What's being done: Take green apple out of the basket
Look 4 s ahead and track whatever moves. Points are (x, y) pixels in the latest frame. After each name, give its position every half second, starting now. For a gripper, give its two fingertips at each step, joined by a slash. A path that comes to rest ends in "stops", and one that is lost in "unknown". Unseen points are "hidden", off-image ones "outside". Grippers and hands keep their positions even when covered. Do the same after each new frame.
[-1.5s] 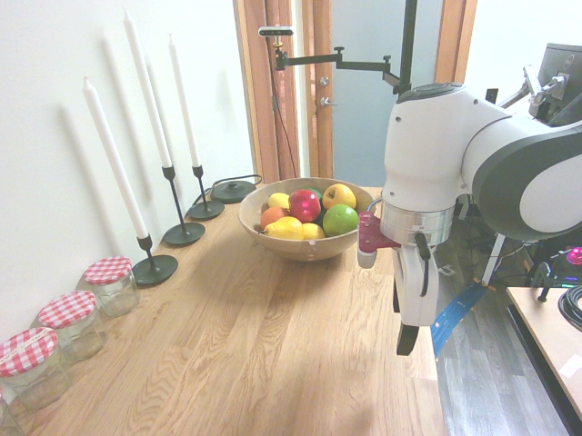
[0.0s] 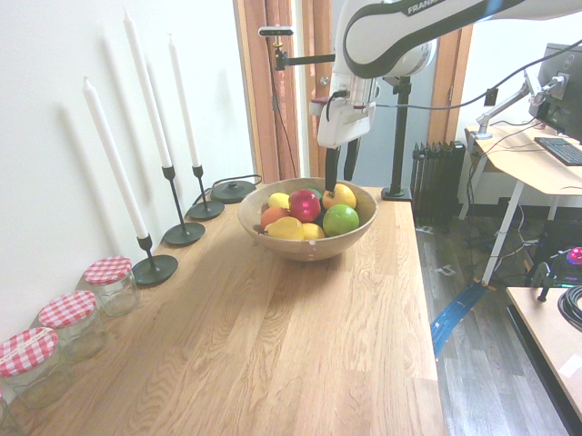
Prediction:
green apple: (340, 222) (341, 222) (342, 220) (343, 219) (337, 208) (311, 184) (299, 241) (305, 271) (311, 301)
gripper: (347, 177)/(332, 186) (344, 204)/(329, 216) (345, 216)/(331, 229) (346, 218)/(332, 230) (339, 206)/(329, 214) (308, 179)/(297, 186) (299, 245)/(289, 262) (315, 303)/(307, 326) (312, 308)/(305, 331)

